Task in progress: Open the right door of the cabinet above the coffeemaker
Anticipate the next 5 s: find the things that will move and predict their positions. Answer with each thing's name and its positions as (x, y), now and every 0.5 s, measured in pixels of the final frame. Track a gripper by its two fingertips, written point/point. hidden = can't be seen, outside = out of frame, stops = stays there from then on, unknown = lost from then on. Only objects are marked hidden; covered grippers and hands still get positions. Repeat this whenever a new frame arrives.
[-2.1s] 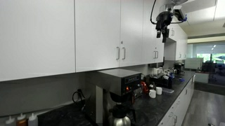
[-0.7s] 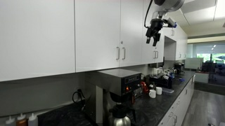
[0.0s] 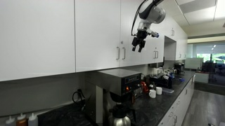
white cabinet door with lock: (131, 31) (131, 31) (131, 31) (131, 31) (131, 31) (132, 31) (133, 31) (136, 31) (138, 31) (143, 31) (147, 30)
gripper: (139, 52)/(134, 51) (133, 52)/(127, 52) (129, 50)/(124, 50) (126, 51)/(123, 51) (124, 51)/(123, 51) (124, 51)/(124, 51) (129, 51)/(128, 51) (134, 50)/(133, 50) (138, 50)/(138, 50) (144, 51)/(144, 51) (155, 51)/(155, 51)

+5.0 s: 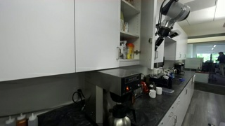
gripper: (155, 51)/(155, 51) (158, 51)/(159, 51) (166, 48)/(168, 46) (175, 43)/(178, 39) (179, 39)/(183, 33) (182, 34)/(188, 27) (183, 30)/(189, 23) (182, 29)/(189, 21) (176, 30)/(184, 22) (159, 39)/(165, 36) (150, 45)/(154, 47)

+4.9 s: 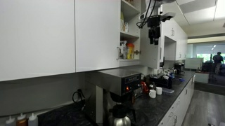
white cabinet door with lock: (150, 30) (150, 30) (150, 30) (150, 30) (151, 30) (151, 30) (152, 30) (153, 30) (155, 30) (157, 31) (159, 31)
gripper: (152, 44)/(156, 45) (149, 44)/(152, 49) (149, 44)/(150, 49) (151, 44)/(152, 51) (153, 44)/(155, 52) (154, 44)/(156, 52) (155, 44)/(158, 52) (159, 44)/(161, 52) (163, 43)/(165, 51) (167, 43)/(169, 51) (170, 42)/(171, 51)

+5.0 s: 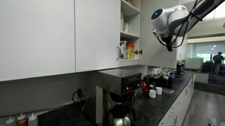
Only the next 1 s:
gripper: (170, 42)/(171, 51) (159, 46)/(157, 53) (154, 43)/(147, 45)

